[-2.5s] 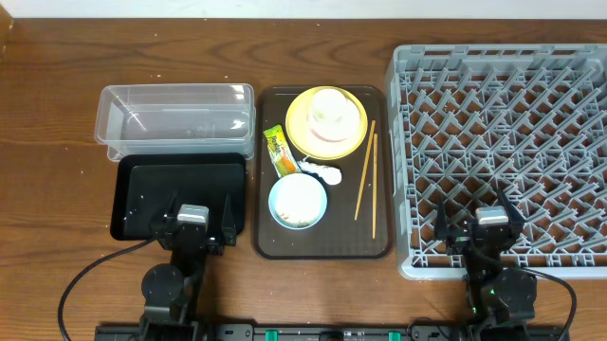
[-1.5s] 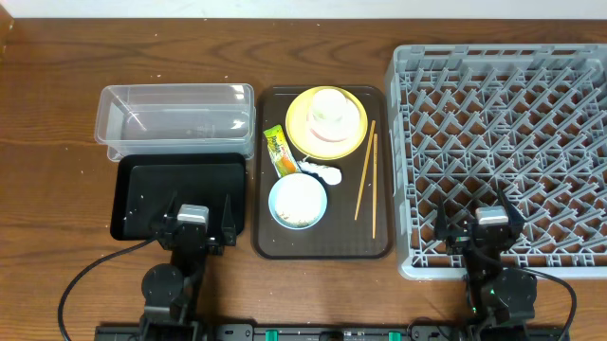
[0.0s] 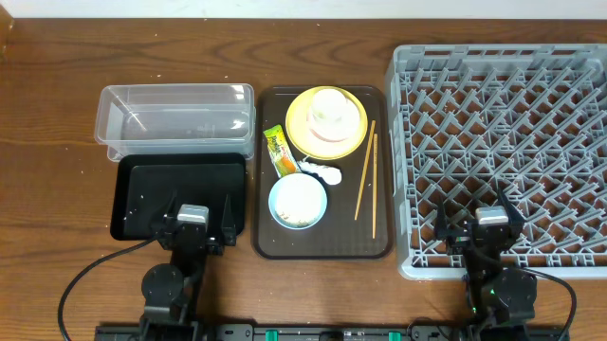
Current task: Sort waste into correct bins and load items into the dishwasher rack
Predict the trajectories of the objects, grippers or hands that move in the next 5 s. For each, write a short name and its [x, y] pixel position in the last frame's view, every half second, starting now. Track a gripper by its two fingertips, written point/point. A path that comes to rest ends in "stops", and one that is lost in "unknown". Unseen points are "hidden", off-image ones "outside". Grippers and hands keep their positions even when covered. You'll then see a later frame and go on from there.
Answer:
robot's left gripper: [177, 190]/[227, 196] [177, 190]/[227, 196] [177, 190]/[227, 196] [177, 190]/[227, 196] [177, 190]/[227, 196] [179, 202]/[227, 204] [183, 192]/[234, 197] [188, 176]/[242, 180] [207, 193]/[224, 192] [224, 190]/[225, 190] [271, 195]/[290, 196]

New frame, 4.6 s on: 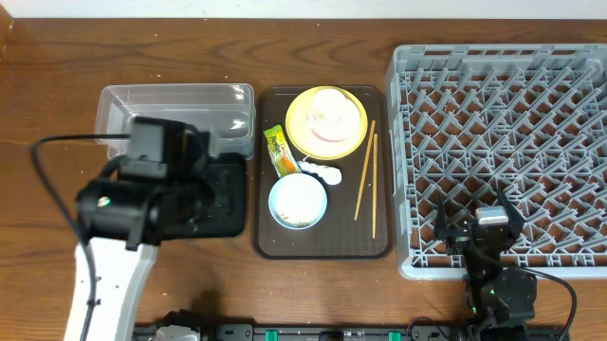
light blue bowl: [298, 201] [298, 201] [298, 201] [298, 201] [298, 201] [298, 201] [298, 201] [297, 201] [296, 201] [290, 195] [252, 181]
robot's left gripper: [232, 193]/[234, 193] [285, 192]/[304, 194] [313, 199]/[331, 203] [314, 203]/[329, 206] [320, 204]/[335, 208] [317, 201]/[328, 203] [318, 202]/[329, 205] [320, 206]/[331, 210] [322, 205]/[325, 206] [321, 203]/[322, 203] [269, 175]/[270, 175]

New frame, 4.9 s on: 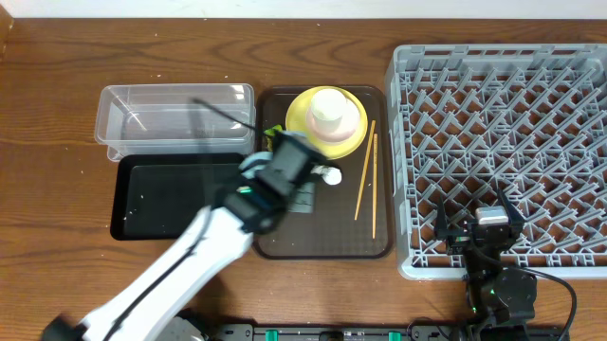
light blue bowl: [268, 180] [189, 184] [195, 179] [203, 169] [168, 180] [172, 173] [174, 172] [163, 178] [180, 182] [205, 186] [229, 195]
white rice: hidden [189, 188] [188, 187] [192, 187] [159, 205] [167, 206] [172, 204] stops
robot's left gripper: [290, 181]/[292, 181] [207, 168]/[208, 168] [200, 163]/[201, 162] [193, 156]/[193, 156] [160, 165]/[160, 164] [160, 164]/[160, 163] [160, 165]/[159, 164] [146, 171]/[146, 171] [149, 169]/[149, 169] [180, 165]/[179, 164] [233, 185]/[233, 185]

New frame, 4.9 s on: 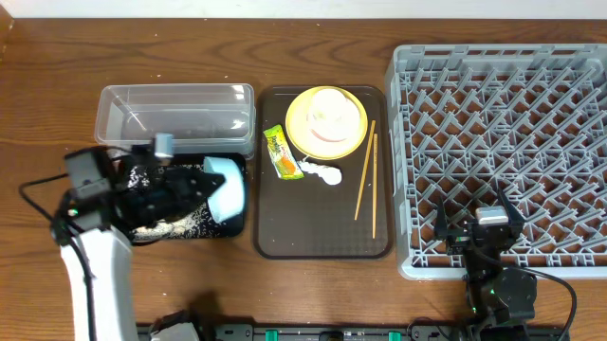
light blue bowl: [224, 189] [246, 212] [264, 226] [272, 228] [284, 223] [293, 220] stops
robot's left gripper: [223, 179]/[223, 179] [265, 211]/[266, 211] [291, 227]/[292, 227] [299, 229]/[300, 230] [311, 225]/[312, 225] [313, 223]/[325, 226] [307, 218]/[326, 222] [267, 156]/[292, 156] [251, 140]/[274, 138] [265, 148]/[288, 147] [310, 156]/[327, 155]

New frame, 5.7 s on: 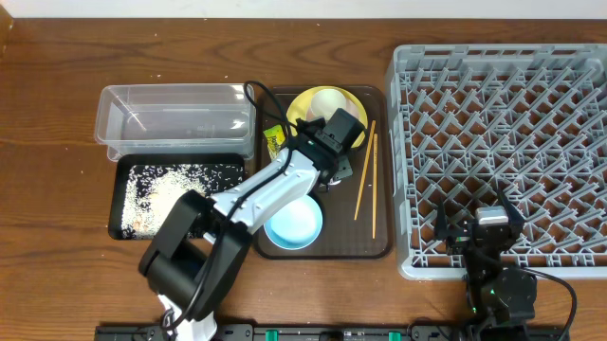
crumpled white tissue: [322, 171] hidden hidden hidden hidden hidden hidden hidden hidden [183, 120] [183, 120]
robot's left gripper: [320, 170]/[336, 165] [328, 175]/[336, 173] [324, 180]/[333, 178] [323, 181]/[333, 179] [326, 183]/[328, 182] [324, 180]/[325, 179] [252, 123]/[253, 122] [193, 109]/[195, 107] [182, 115]/[208, 97] [232, 158]/[240, 154] [267, 163]/[282, 160]

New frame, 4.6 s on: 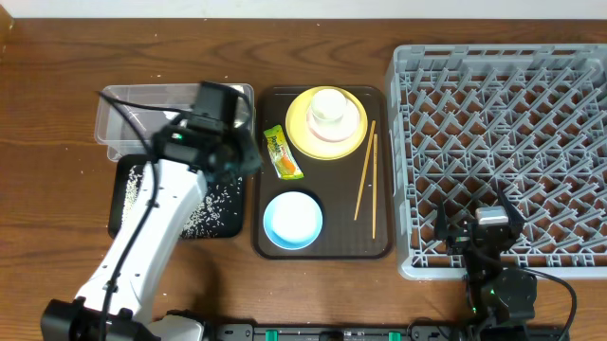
green and orange snack wrapper: [283, 152] [283, 152] [283, 152] [283, 152] [283, 154] [283, 156] [281, 155] hidden hidden [217, 128] [216, 128]
robot's left gripper: [243, 161]/[251, 159] [270, 162]/[286, 160] [276, 162]/[293, 160] [285, 162]/[302, 160] [281, 163]/[298, 161] [284, 163]/[291, 162] [288, 147]/[289, 147] [247, 109]/[248, 109] [203, 105]/[208, 102] [201, 107]/[222, 94] [248, 188]/[273, 181]

